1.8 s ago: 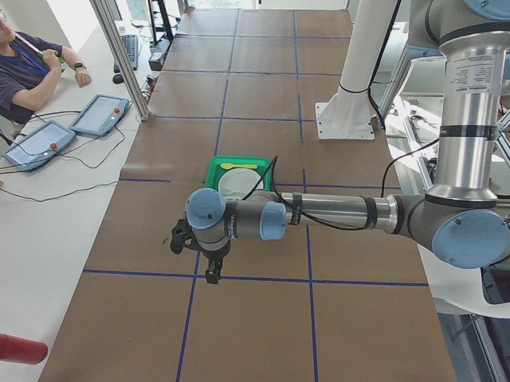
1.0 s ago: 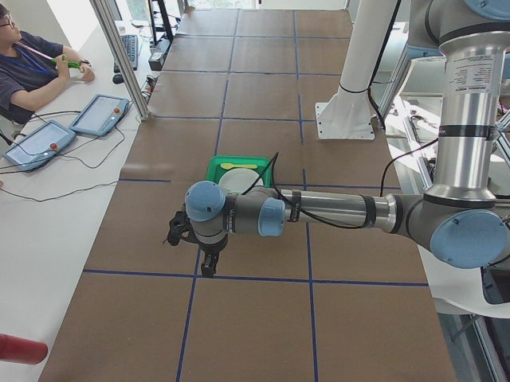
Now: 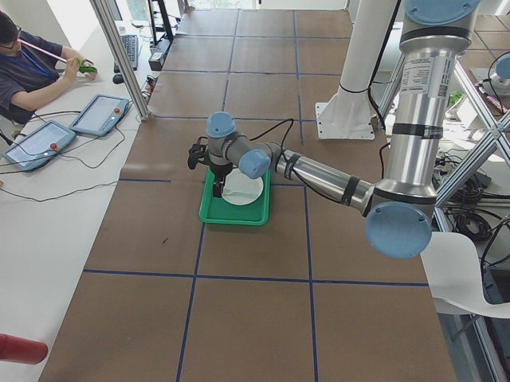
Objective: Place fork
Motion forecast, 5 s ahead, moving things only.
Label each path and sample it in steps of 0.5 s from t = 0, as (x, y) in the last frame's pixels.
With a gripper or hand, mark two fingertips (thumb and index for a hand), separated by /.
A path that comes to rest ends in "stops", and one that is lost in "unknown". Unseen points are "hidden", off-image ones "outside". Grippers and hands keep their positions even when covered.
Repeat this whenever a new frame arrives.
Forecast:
human hand on the left: (73, 60)/(80, 59) (79, 67)/(90, 67) (83, 72)/(94, 73) (85, 75)/(95, 75) stops
robot's left gripper: (219, 198)/(224, 178) (228, 188)/(231, 170) (236, 195)/(238, 178) (238, 199)/(240, 182) (239, 199)/(240, 185) (239, 197)/(240, 187) (239, 194)/(239, 189) (239, 195)/(240, 190) (239, 194)/(240, 190) (241, 191)/(242, 188) (245, 193)/(245, 190)

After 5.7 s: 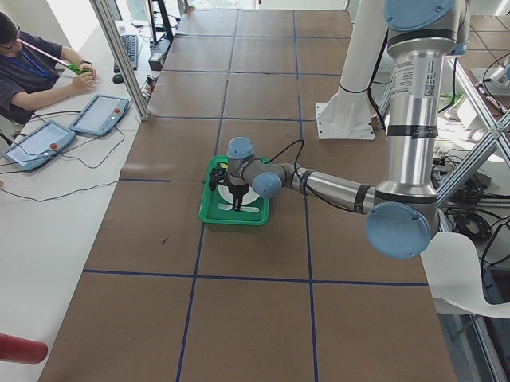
robot's left gripper: (238, 210)/(239, 207) (236, 217)/(236, 214) (235, 215)/(235, 212) (235, 214)/(235, 211) (237, 214)/(237, 211) (238, 215)/(238, 208) (237, 214)/(239, 196) (230, 199)/(233, 180) (206, 202)/(216, 182) (197, 247)/(211, 223) (218, 292)/(228, 263)

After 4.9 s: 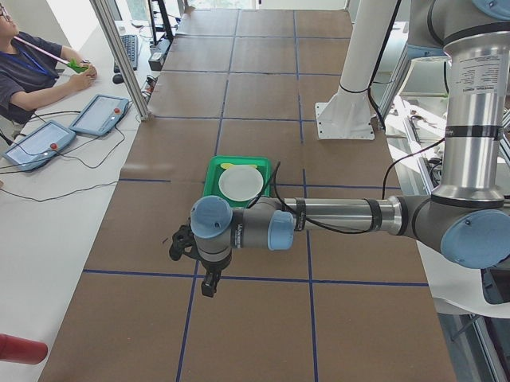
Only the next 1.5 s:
robot's left gripper: (214, 290)/(224, 260) (224, 293)/(232, 263) (222, 286)/(227, 255) (223, 286)/(228, 256)

